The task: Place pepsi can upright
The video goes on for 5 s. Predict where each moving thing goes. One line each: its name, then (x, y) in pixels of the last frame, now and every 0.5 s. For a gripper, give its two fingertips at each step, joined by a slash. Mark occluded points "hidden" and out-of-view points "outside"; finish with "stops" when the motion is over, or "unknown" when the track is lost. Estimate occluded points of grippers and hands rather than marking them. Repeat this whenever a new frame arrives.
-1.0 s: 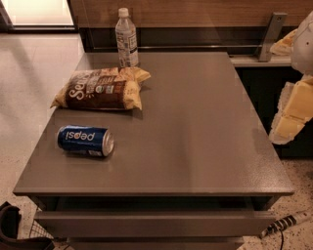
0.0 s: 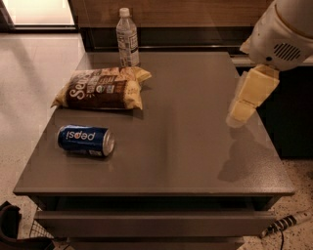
robot gripper with yellow fingers: (234, 124)/(242, 49) (188, 118)/(206, 53) (146, 116)/(166, 57) (130, 122)/(150, 63) (114, 127)/(133, 69) (99, 134)/(117, 76) (84, 143)/(104, 84) (75, 151)/(97, 91) (74, 159)/(98, 97) (67, 168)/(97, 104) (69, 163)/(92, 115)

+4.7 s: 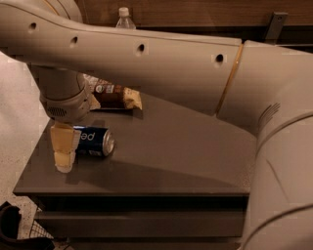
blue pepsi can: (86, 141) (86, 141) (85, 140) (84, 140) (83, 136) (81, 127) (77, 118) (71, 115) (67, 121) (59, 126) (58, 128)
robot gripper with yellow fingers: (64, 170)/(95, 106) (71, 159)/(90, 120) (74, 154)/(86, 126) (74, 153)/(84, 129) (74, 148)/(84, 124) (73, 139)/(84, 117) (68, 129)/(80, 109) (61, 125)/(74, 105) (55, 131)/(68, 108) (46, 136)/(60, 111) (46, 138)/(60, 113)

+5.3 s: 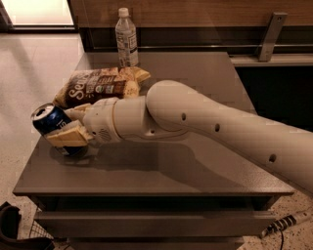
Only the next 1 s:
blue pepsi can: (60, 130) (64, 131) (68, 132)
robot gripper with yellow fingers: (47, 140)/(61, 114) (53, 141)/(67, 117) (59, 143)/(72, 120)

